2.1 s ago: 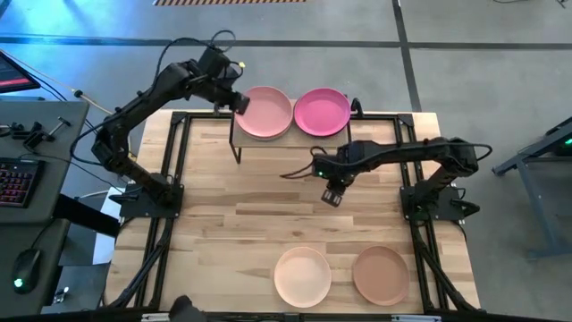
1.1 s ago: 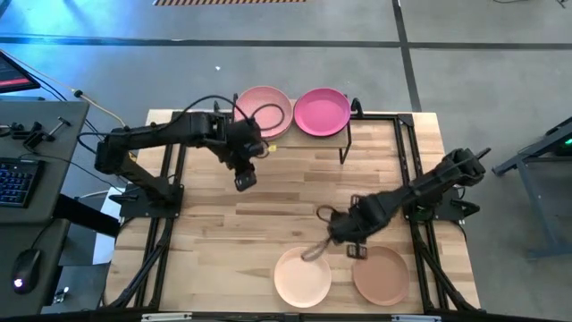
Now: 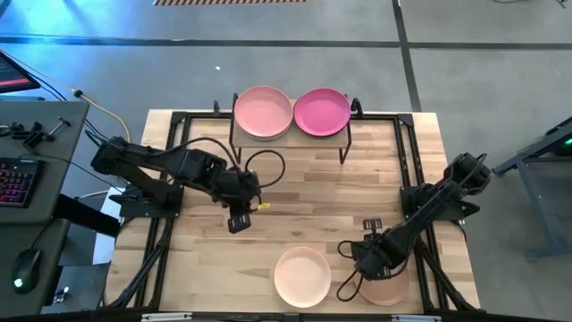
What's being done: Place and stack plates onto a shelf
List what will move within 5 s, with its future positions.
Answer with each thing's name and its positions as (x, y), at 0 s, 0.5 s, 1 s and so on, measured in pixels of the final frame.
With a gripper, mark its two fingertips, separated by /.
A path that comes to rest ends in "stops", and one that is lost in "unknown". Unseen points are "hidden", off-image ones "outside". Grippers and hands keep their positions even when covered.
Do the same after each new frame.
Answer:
brown plate: (381, 276) (381, 276) (376, 279) (368, 280) (358, 249) (347, 217) (332, 170) (330, 107) (327, 94) (325, 100) (323, 107)
robot's left gripper: (250, 205)/(251, 211) (251, 203)/(252, 210) (252, 196)/(254, 202) (254, 191)/(255, 197) (255, 177)/(256, 183) (254, 156)/(256, 161) (250, 141)/(252, 146) (246, 134)/(249, 138) stops
robot's right gripper: (369, 253)/(368, 247) (370, 251)/(369, 245) (371, 249)/(371, 249) (372, 252)/(372, 252) (370, 232)/(370, 232) (368, 202)/(368, 202) (355, 162)/(355, 162) (357, 94)/(357, 94) (351, 82)/(351, 82) (346, 90)/(346, 90) (344, 93)/(344, 93)

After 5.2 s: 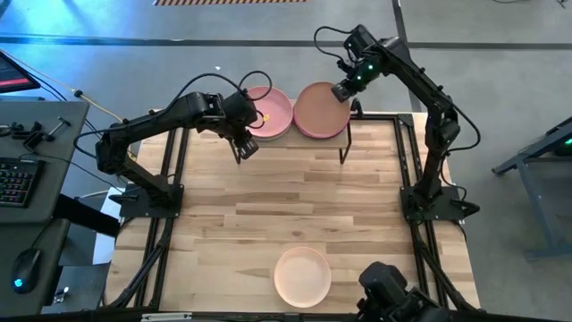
robot's left gripper: (246, 133)/(249, 137) (247, 135)/(250, 139) (242, 142)/(245, 147) (236, 160)/(239, 165) (222, 169)/(224, 175) (210, 175)/(213, 181) (202, 195)/(205, 200) stops
robot's right gripper: (343, 95)/(343, 95) (341, 96)/(345, 93) (340, 109)/(343, 106) (321, 146)/(323, 141) (316, 176)/(318, 170) (313, 201)/(315, 195) (301, 232)/(303, 225) (296, 254)/(296, 247) (291, 254)/(291, 248) stops

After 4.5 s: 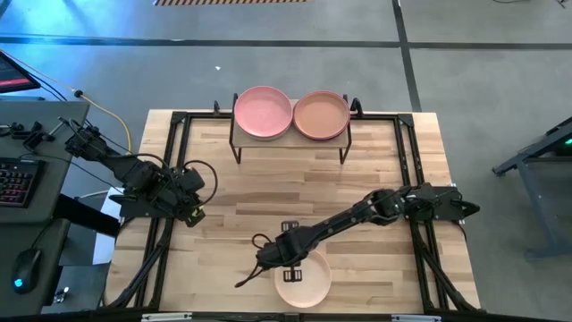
cream plate: (302, 277) (299, 280) (297, 266) (295, 248) (302, 202) (312, 150) (323, 98) (318, 106) (321, 111) stops
robot's left gripper: (199, 196)/(202, 201) (199, 196)/(202, 201) (199, 196)/(202, 201) (202, 198)/(205, 203) (204, 193)/(207, 198) (206, 177)/(210, 181) (216, 162)/(220, 165) (213, 154)/(218, 157) (212, 152)/(217, 155) stops
robot's right gripper: (289, 256)/(289, 250) (290, 255)/(290, 251) (297, 249)/(297, 249) (294, 227)/(294, 227) (304, 168)/(304, 168) (331, 103)/(331, 103) (343, 82)/(343, 82) (337, 89)/(337, 89) (339, 94)/(339, 94) stops

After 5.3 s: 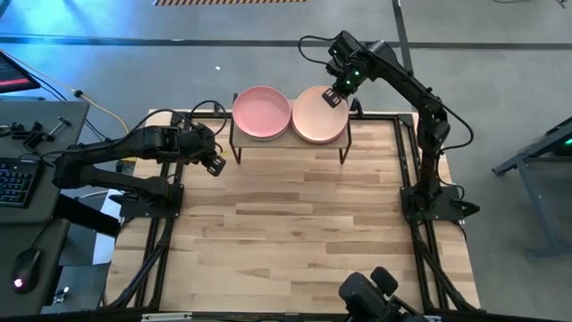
robot's right gripper: (337, 95)/(337, 95) (337, 96)/(337, 96) (336, 97)/(337, 96) (334, 97)/(340, 93) (336, 87)/(340, 80) (344, 105)/(348, 98) (359, 134)/(363, 129) (363, 143)/(366, 138) (362, 151)/(365, 145) (360, 156)/(364, 151) (360, 156)/(364, 151)

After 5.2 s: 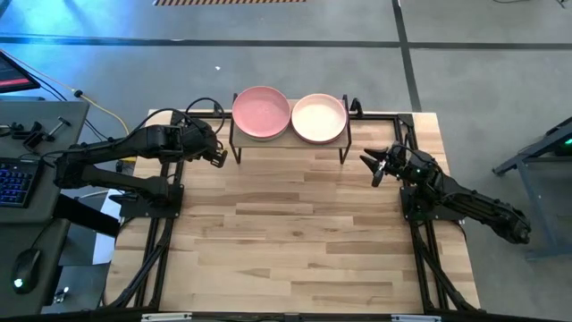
robot's left gripper: (209, 142)/(214, 145) (205, 140)/(210, 143) (215, 131)/(219, 134) (229, 146)/(230, 151) (224, 159)/(223, 164) (223, 166)/(223, 170) (226, 173)/(226, 178) (226, 184)/(225, 189) stops

